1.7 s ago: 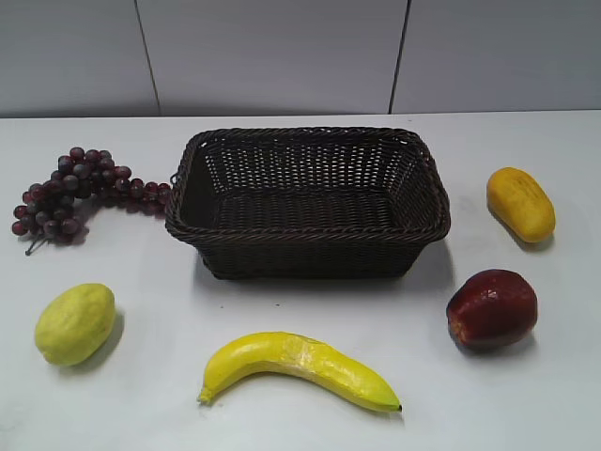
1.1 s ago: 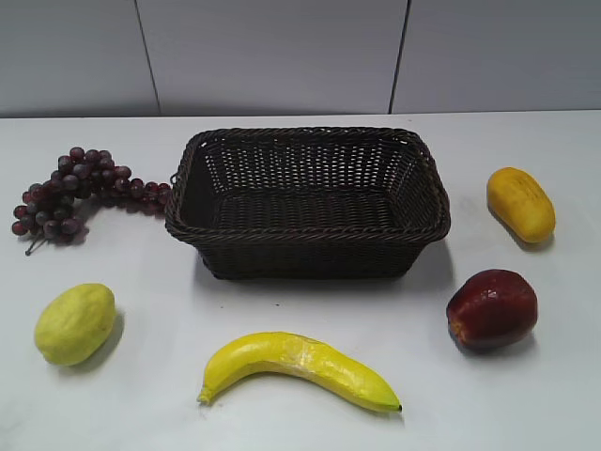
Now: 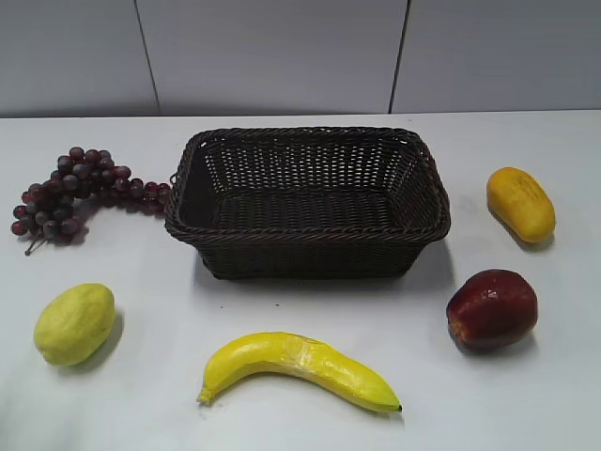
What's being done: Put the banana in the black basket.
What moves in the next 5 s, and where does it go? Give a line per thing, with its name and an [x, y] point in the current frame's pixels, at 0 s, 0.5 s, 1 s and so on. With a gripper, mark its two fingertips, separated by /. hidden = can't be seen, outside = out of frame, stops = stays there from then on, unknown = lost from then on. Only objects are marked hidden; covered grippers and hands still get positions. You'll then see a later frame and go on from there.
yellow banana: [299, 365] [299, 365] [299, 365] [299, 365] [299, 365] [299, 365] [289, 374] [299, 295] [325, 176] [338, 112] [327, 163]
robot's left gripper: outside outside/[8, 145] [166, 165]/[174, 225] [263, 286]/[255, 349] [292, 323]/[284, 382] [309, 333]/[303, 388] [295, 366]/[291, 397] [298, 300]/[292, 331] [331, 128]/[327, 158] [335, 98]/[334, 126] [331, 157]/[331, 181]

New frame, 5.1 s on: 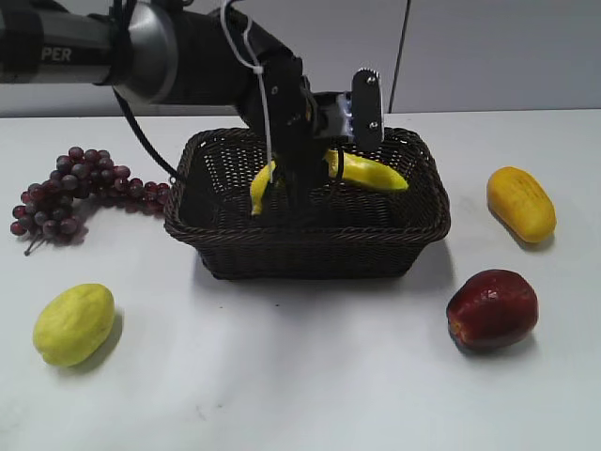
yellow banana: [325, 174] [312, 203] stops
robot's left gripper: [324, 163]/[324, 187] [312, 156]/[315, 205] [265, 79]/[284, 125] [82, 89]/[123, 116] outside/[36, 90] outside outside outside outside stops

